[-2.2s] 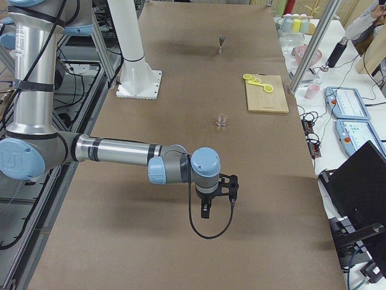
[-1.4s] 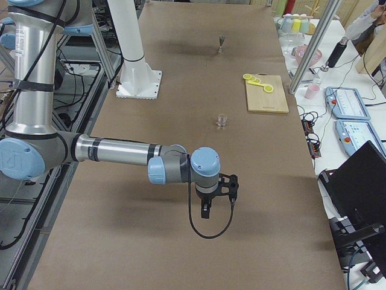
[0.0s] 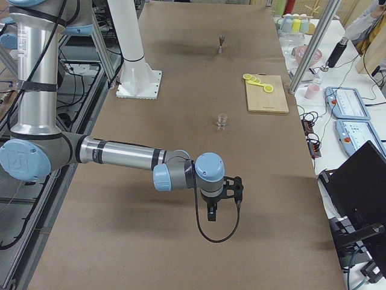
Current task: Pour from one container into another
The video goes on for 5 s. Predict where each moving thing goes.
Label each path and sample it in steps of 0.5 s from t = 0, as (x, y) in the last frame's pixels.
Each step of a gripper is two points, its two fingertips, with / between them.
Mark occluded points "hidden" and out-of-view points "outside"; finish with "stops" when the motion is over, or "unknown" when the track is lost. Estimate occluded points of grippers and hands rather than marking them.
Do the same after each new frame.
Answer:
robot's left gripper: outside/(210, 0) outside/(211, 0) outside/(211, 0) outside/(211, 0) outside/(211, 0) outside outside/(211, 0) outside/(211, 0) outside outside/(214, 0) outside/(220, 2)
robot's right gripper: (214, 194)/(214, 216) (217, 189)/(218, 210) (219, 181)/(225, 201) (225, 166)/(233, 184) (230, 152)/(242, 167) (235, 137)/(250, 149) (232, 126)/(248, 134) (223, 121)/(239, 127) (219, 119)/(235, 123) (210, 122)/(226, 124) (212, 123)/(228, 125)

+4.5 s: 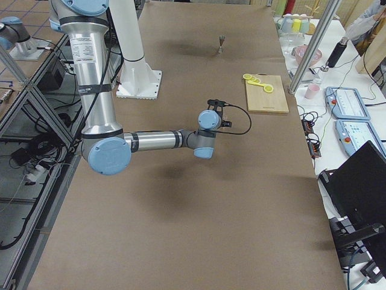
robot's left gripper: outside/(215, 1) outside/(221, 2) outside/(226, 5) (225, 4)/(227, 10) (221, 18)/(223, 23) (212, 25)/(212, 30) (212, 28)/(212, 34) (208, 33)/(209, 39) (212, 31)/(214, 37) (214, 36)/(216, 41) (215, 37)/(217, 43)
robot's right gripper: (210, 122)/(226, 124) (213, 123)/(228, 125) (213, 124)/(229, 127) (213, 123)/(228, 127) (214, 121)/(230, 125) (216, 118)/(231, 122) (213, 114)/(228, 120) (211, 116)/(225, 121) (212, 118)/(226, 123) (214, 118)/(228, 123) (216, 119)/(229, 124)

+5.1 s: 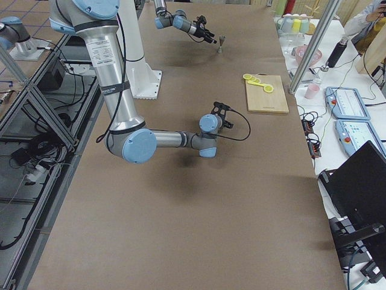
robot's left gripper: (215, 37)/(217, 43) (215, 39)/(217, 44) (217, 40)/(219, 46) (218, 40)/(220, 46) (219, 41)/(221, 47) (219, 41)/(221, 47) (220, 42)/(222, 48) (222, 42)/(224, 47) stops
robot's right gripper: (216, 119)/(229, 124) (217, 120)/(229, 125) (218, 120)/(230, 124) (219, 120)/(230, 124) (220, 120)/(229, 124) (221, 120)/(228, 122) (226, 117)/(234, 120) (231, 112)/(238, 114) (232, 104)/(240, 105) (231, 92)/(239, 93) (225, 83)/(234, 83)

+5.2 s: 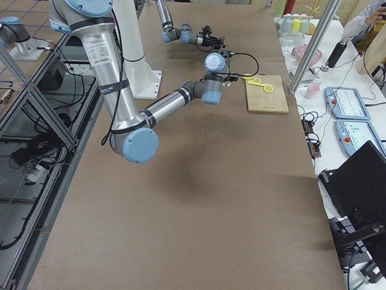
steel double-cone jigger: (221, 44) (222, 42) (224, 38) (227, 40) (230, 47) hidden hidden hidden (201, 69) hidden hidden
robot's left gripper: (224, 44)/(225, 47) (224, 44)/(225, 46) (227, 40)/(228, 41) (231, 40)/(231, 42) (234, 49)/(234, 51) (232, 59)/(230, 61) (227, 63)/(224, 65) (217, 66)/(215, 67) (208, 73)/(206, 74) (204, 77)/(201, 78) (203, 78)/(200, 79)

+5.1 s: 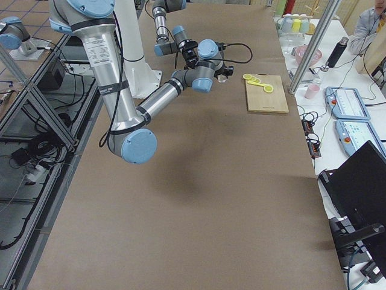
small clear glass cup: (222, 77) (213, 73) (208, 72) (204, 71) (203, 70) (203, 69) (203, 68) (203, 69) stops
robot's right gripper: (218, 78)/(226, 77) (208, 75)/(216, 74) (202, 75)/(210, 74) (201, 74)/(209, 73) (200, 72)/(208, 71) (200, 70)/(208, 70) (200, 69)/(208, 69) (200, 70)/(208, 69) (198, 73)/(207, 72) stops

